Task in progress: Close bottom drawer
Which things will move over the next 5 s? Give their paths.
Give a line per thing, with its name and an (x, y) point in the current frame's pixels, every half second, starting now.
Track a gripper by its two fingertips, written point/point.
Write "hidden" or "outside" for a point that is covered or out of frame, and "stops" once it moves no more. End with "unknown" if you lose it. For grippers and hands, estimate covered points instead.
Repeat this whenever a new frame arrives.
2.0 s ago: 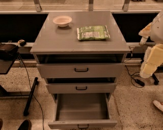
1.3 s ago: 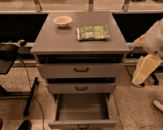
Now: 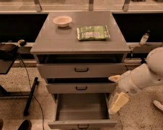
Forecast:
robot gripper: (109, 78)/(111, 113) (103, 88)/(105, 120) (100, 88)/(101, 120) (96, 89)/(96, 121) (93, 91)/(94, 124) (90, 97)/(93, 127) (87, 103)/(92, 129) (87, 106)/(94, 129) (88, 113)/(93, 129) (90, 122)/(91, 129) (92, 129)/(92, 129)

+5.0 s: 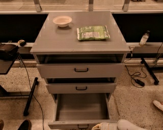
gray drawer with black handle: (83, 111) (83, 111) (83, 110) (82, 108) (82, 105) (82, 102) (82, 101) (82, 100) (82, 98) (82, 96) (82, 94)
robot gripper: (92, 129)/(92, 129) (92, 127)/(92, 129) (91, 126)/(91, 128) (91, 124)/(91, 126) (90, 120)/(90, 122) (89, 116)/(89, 118) (89, 115)/(89, 116) (86, 113)/(86, 114) (85, 111)/(85, 113) (85, 106)/(85, 107) (84, 103)/(84, 105)

